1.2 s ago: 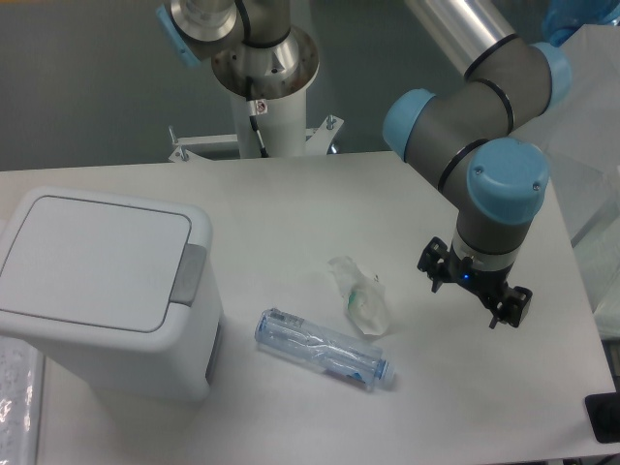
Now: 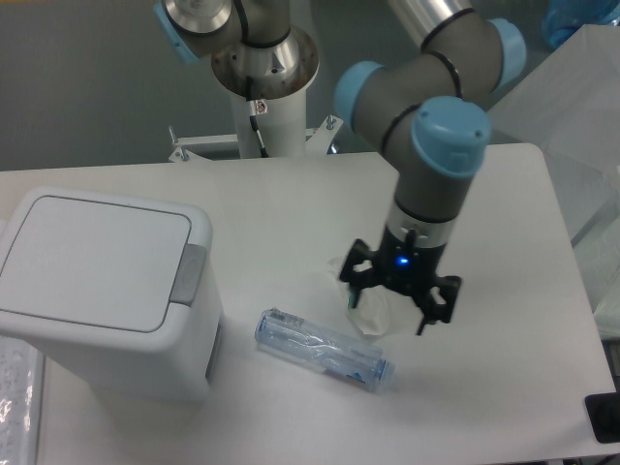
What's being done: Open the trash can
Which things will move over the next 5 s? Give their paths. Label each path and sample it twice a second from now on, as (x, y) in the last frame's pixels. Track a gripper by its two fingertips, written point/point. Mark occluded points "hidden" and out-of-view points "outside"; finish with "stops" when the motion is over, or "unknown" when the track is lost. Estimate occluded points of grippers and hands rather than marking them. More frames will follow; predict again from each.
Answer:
white trash can lid: (94, 263) (94, 263) (94, 263) (94, 263) (94, 263) (94, 263) (94, 263) (85, 257) (16, 215) stops
gripper: (419, 329)/(359, 304) (352, 324)/(285, 296) (276, 313)/(208, 279) (251, 312)/(185, 278) (252, 316)/(186, 281) (254, 317)/(188, 283) (255, 319)/(189, 285) (255, 319)/(189, 285) (254, 319)/(189, 285) (329, 312)/(259, 283) (466, 325)/(396, 302)

